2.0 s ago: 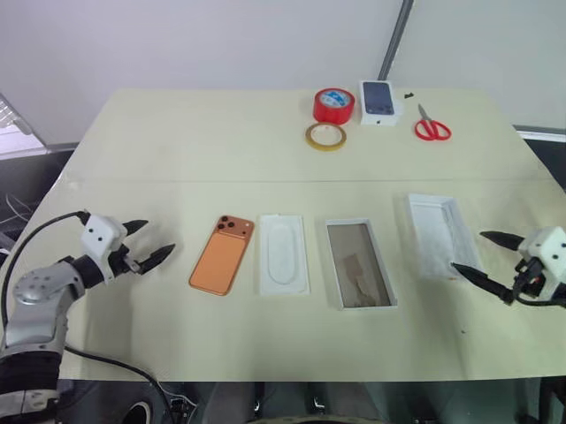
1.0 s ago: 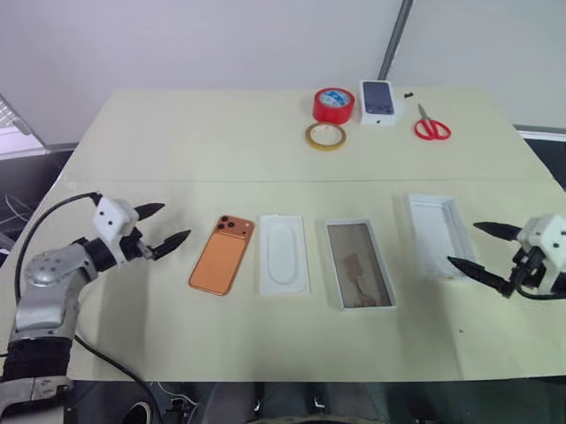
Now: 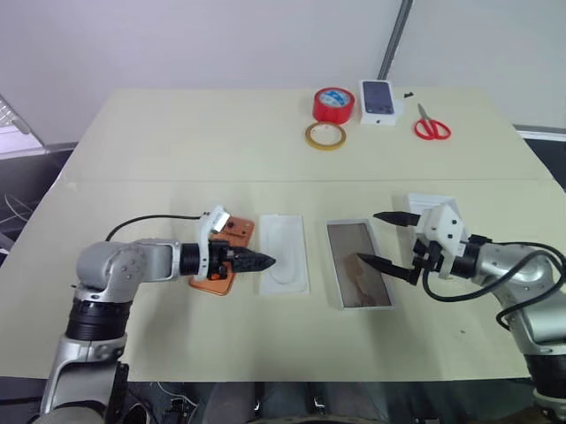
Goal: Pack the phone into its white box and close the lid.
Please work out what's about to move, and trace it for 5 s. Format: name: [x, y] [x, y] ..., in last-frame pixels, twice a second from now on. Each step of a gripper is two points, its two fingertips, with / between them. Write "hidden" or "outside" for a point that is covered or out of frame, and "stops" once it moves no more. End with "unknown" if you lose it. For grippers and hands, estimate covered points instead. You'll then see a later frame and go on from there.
white insert tray: [283, 254] [283, 254] [282, 250] [284, 232] [290, 194] [315, 204] [324, 217] [321, 227] [323, 228] [324, 228] [316, 227]
white box base with brown interior: [360, 264] [360, 264] [360, 264] [355, 258] [333, 227] [326, 231] [325, 230] [322, 229] [324, 230] [324, 230] [316, 229]
left gripper: [271, 260]/[276, 261] [273, 260]/[276, 259] [266, 256]/[268, 255] [267, 238]/[269, 237] [272, 204]/[274, 203] [296, 213]/[299, 212] [306, 226]/[308, 225] [292, 220]/[303, 220] [231, 200]/[255, 219] [218, 204]/[241, 223] [202, 224]/[218, 227]
right gripper: [372, 216]/[356, 254] [370, 216]/[354, 255] [364, 240]/[354, 281] [351, 287]/[352, 319] [328, 262]/[326, 269] [332, 248]/[330, 282] [382, 232]/[374, 262] [363, 218]/[354, 242] [321, 228]/[322, 229] [320, 231]/[320, 232] [294, 222]/[294, 223]

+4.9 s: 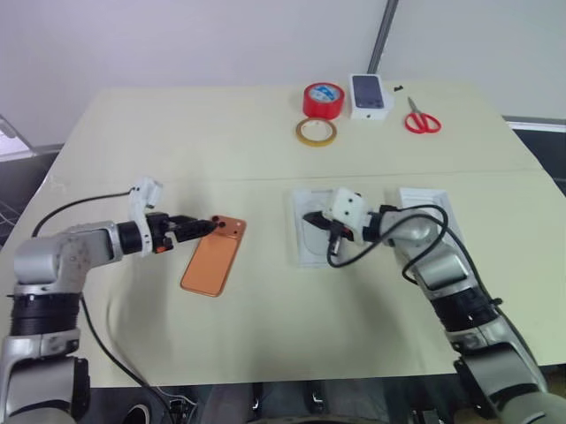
orange phone: [214, 255] [214, 255] [215, 256] [217, 256] [214, 254] [215, 255] [215, 255] [216, 255] [213, 222] [230, 217] [248, 212]
left gripper: [202, 220]/[219, 223] [204, 240]/[212, 240] [213, 248]/[219, 246] [223, 249]/[231, 246] [231, 248]/[243, 243] [226, 248]/[234, 244] [219, 248]/[225, 246] [216, 252]/[221, 250] [210, 218]/[214, 216] [228, 214]/[231, 211] [245, 209]/[249, 207]
right gripper: [302, 216]/[302, 218] [261, 243]/[261, 245] [243, 248]/[243, 251] [240, 247]/[240, 250] [237, 247]/[237, 249] [238, 246]/[238, 249] [238, 246]/[238, 248] [239, 245]/[239, 247] [245, 202]/[240, 217] [275, 224]/[271, 235] [305, 246]/[303, 253]

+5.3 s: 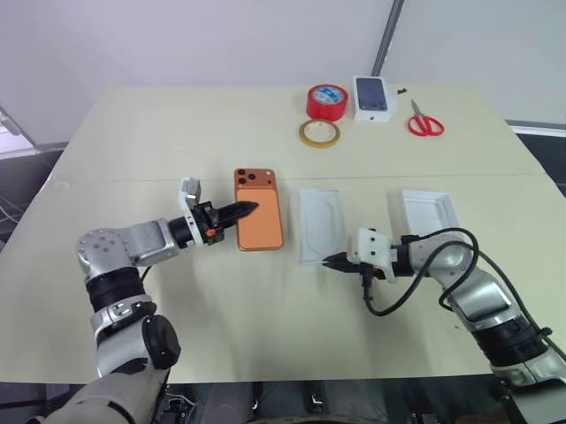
orange phone: [258, 209] [265, 208] [272, 211] [275, 233] [287, 246] [290, 247] [300, 247] [335, 244] [361, 241] stops
white insert tray: [322, 225] [308, 235] [290, 247] [291, 247] [291, 247] [291, 247] [301, 247] hidden hidden hidden hidden
white box base with brown interior: [322, 227] [308, 237] [290, 249] [290, 249] [290, 249] [291, 249] [302, 249] [336, 246] [361, 243] stops
white box lid with phone picture: [436, 232] [436, 232] [436, 232] [436, 232] [436, 232] [437, 233] [441, 235] [443, 237] [443, 237] [448, 237] [457, 239]
left gripper: [256, 207]/[259, 204] [262, 206]/[266, 203] [269, 210]/[273, 207] [267, 229]/[274, 220] [267, 238]/[277, 224] [257, 238]/[264, 234] [267, 250]/[270, 250] [309, 250]/[311, 250] [331, 245]/[334, 244] [317, 237]/[319, 237] [285, 214]/[297, 230]
right gripper: [323, 260]/[322, 264] [308, 265]/[308, 279] [301, 266]/[300, 295] [338, 239]/[334, 270] [342, 222]/[336, 252] [334, 231]/[330, 250] [330, 242]/[330, 244] [359, 241]/[359, 243] [386, 244]/[386, 247] [398, 250]/[398, 253] [428, 221]/[410, 238]

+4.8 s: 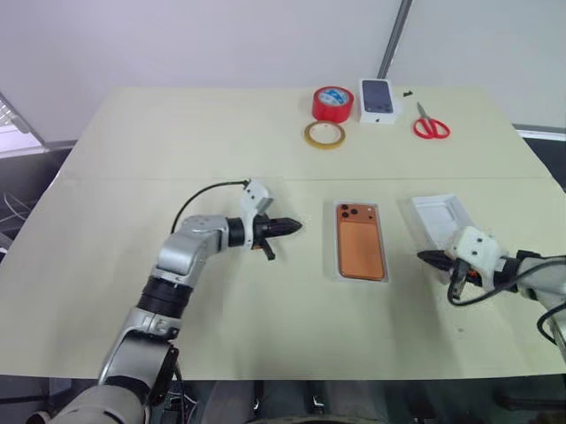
white box lid with phone picture: [455, 238] [457, 239] [455, 238] [455, 238] [455, 238] [454, 238] [446, 231] [423, 212] [368, 157] [340, 172] [322, 200]
left gripper: [301, 224]/[302, 225] [270, 205]/[284, 233] [260, 206]/[269, 241] [261, 218]/[268, 256] [265, 224]/[271, 263] [270, 226]/[278, 264] [272, 226]/[280, 263] [272, 222]/[282, 258] [272, 215]/[283, 249] [271, 211]/[284, 244] [271, 209]/[285, 242]
right gripper: [417, 254]/[417, 255] [433, 218]/[410, 239] [430, 244]/[413, 252] [423, 254]/[409, 254] [421, 253]/[406, 252] [420, 251]/[412, 249] [421, 242]/[417, 239] [404, 220]/[401, 218] [356, 167]/[352, 163] [331, 179]/[328, 175] [316, 205]/[312, 201]

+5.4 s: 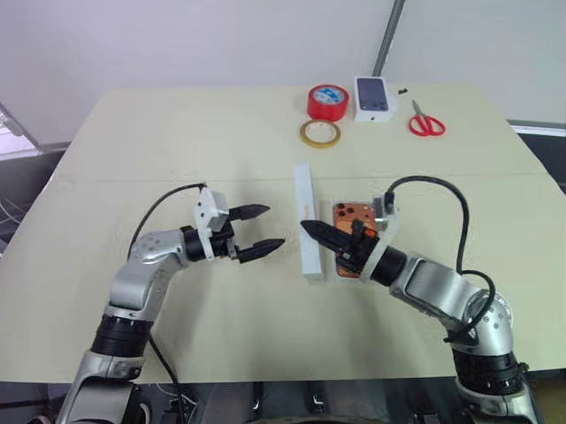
white box base with brown interior: [356, 241] [358, 242] [360, 243] [363, 244] [365, 244] [366, 244] [368, 243] stops
white box lid with phone picture: [308, 223] [324, 229] [341, 230] [353, 238] [355, 242] [362, 243] [365, 241] [368, 239] stops
left gripper: [271, 208]/[286, 240] [299, 220]/[309, 240] [327, 227]/[332, 234] [341, 237]/[343, 239] [331, 245]/[334, 246] [331, 249]/[333, 251] [335, 244]/[336, 245] [338, 238]/[339, 239] [341, 235]/[343, 236] [343, 231]/[344, 232] [346, 207]/[349, 210]
right gripper: [303, 226]/[300, 222] [326, 226]/[323, 222] [354, 224]/[351, 220] [391, 224]/[387, 221] [385, 225]/[382, 225] [385, 225]/[384, 226] [389, 228]/[387, 229] [393, 231]/[391, 232] [397, 234]/[396, 236] [402, 235]/[400, 237] [410, 211]/[405, 214]

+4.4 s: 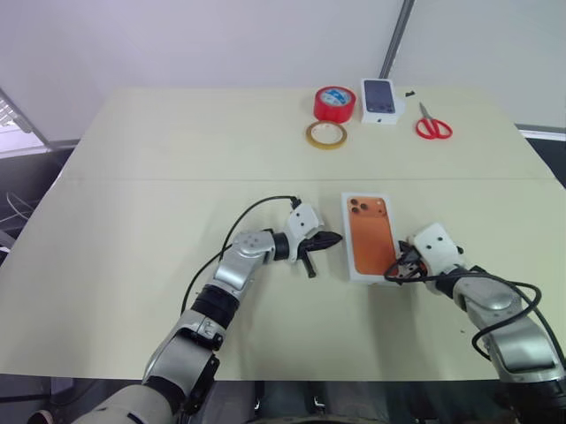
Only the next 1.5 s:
left gripper: [341, 237]/[343, 238] [348, 207]/[349, 208] [340, 209]/[349, 221] [321, 200]/[341, 228]
right gripper: [399, 241]/[397, 243] [414, 209]/[411, 211] [395, 218]/[381, 228] [391, 206]/[362, 228]

